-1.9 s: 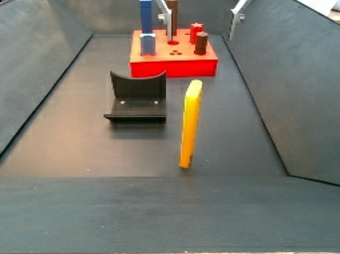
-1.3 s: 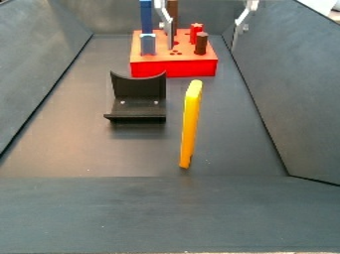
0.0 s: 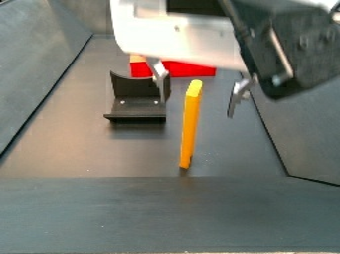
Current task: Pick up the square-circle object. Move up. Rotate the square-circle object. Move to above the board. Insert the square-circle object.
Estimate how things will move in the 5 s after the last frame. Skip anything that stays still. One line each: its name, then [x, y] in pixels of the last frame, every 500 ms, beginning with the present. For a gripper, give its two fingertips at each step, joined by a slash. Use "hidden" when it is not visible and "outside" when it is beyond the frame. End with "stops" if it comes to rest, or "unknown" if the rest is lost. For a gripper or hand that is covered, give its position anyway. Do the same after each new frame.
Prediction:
yellow square-circle peg: [190, 124] [195, 125] [197, 127] [193, 123] [195, 99] [209, 60] [217, 27] [220, 14] [222, 10] [223, 21] [219, 48]
gripper: [170, 101]/[226, 113] [181, 110]/[215, 117] [187, 112]/[212, 118] [183, 109]/[209, 114] [183, 82]/[212, 87] [199, 42]/[226, 47] [208, 10]/[233, 14] outside outside [214, 3]/[236, 4] [209, 37]/[229, 37]

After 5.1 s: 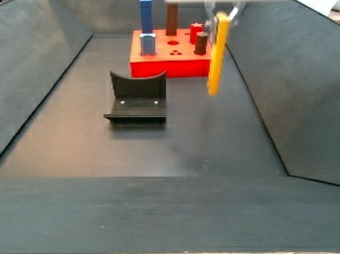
yellow square-circle peg: [218, 54] [215, 70] [214, 73] [214, 73] [214, 73] [214, 73] [214, 73] [214, 73] [214, 73] [215, 75] [241, 55]
gripper: [208, 42]/[228, 42] [193, 61]/[234, 61] [196, 37]/[241, 38] [199, 25]/[246, 29] [201, 23]/[245, 32] [205, 21]/[241, 34] [211, 20]/[235, 36] [217, 20]/[228, 37] [215, 39]/[224, 57] [214, 61]/[217, 70] [241, 46]/[248, 55]

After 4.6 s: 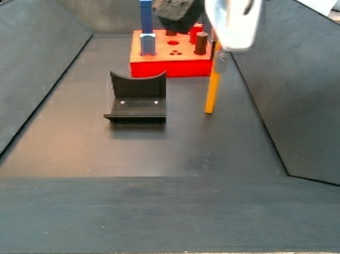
yellow square-circle peg: [215, 76] [247, 50] [260, 29] [244, 13] [232, 0] hidden hidden hidden hidden [195, 0] [193, 0]
gripper: [217, 61]/[221, 70] [246, 42]/[253, 51] [275, 5]/[286, 14] outside outside outside outside outside outside outside outside

